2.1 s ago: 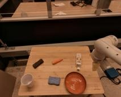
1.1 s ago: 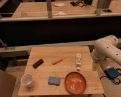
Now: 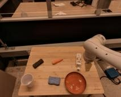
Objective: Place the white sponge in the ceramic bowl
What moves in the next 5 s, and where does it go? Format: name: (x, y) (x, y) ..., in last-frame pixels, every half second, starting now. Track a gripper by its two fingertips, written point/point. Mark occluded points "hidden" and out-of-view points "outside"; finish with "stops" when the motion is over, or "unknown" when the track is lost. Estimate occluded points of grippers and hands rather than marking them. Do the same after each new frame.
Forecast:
robot's right gripper: (86, 71)/(83, 57) (79, 71)/(75, 58) (77, 73)/(72, 59) (73, 74)/(68, 60) (70, 75)/(65, 62) (69, 76)/(64, 63) (67, 78)/(61, 65) (66, 78)/(60, 65) (64, 79)/(58, 66) (62, 80)/(56, 67) (61, 81)/(55, 68)

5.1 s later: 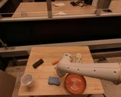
blue-grey sponge: (54, 81) (54, 81) (54, 81) (54, 81) (54, 81) (54, 81) (54, 81) (54, 81) (53, 79) stops
robot's right gripper: (60, 82)/(54, 69) (59, 83)/(53, 69) (59, 83)/(52, 70) (58, 84)/(51, 71) (57, 85)/(50, 72) (56, 85)/(50, 73) (55, 85)/(49, 73) (55, 85)/(49, 74) (53, 83)/(50, 77) (52, 80)/(51, 79) (52, 80)/(52, 79)

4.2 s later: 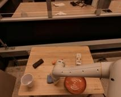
blue-grey sponge: (53, 79) (53, 79) (53, 79) (53, 79) (53, 78) (53, 78) (53, 77) (52, 76) (52, 75) (54, 75) (56, 75)
robot's right gripper: (53, 82)/(51, 77) (52, 80)/(51, 79) (52, 80)/(52, 79) (52, 80)/(52, 79) (52, 79)/(51, 78) (52, 79)/(51, 78) (52, 78)/(51, 77) (52, 77)/(51, 76) (52, 76)/(52, 75) (53, 76)/(53, 75) (56, 76)/(56, 75)

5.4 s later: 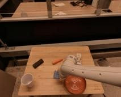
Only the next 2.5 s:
blue-grey sponge: (59, 75) (63, 77) (65, 78) (66, 79) (67, 79) (67, 79)
robot's right gripper: (60, 76)/(59, 75) (63, 77)/(63, 76) (65, 78)/(64, 77) (66, 78)/(66, 77) (67, 80)/(66, 76) (68, 84)/(65, 72)

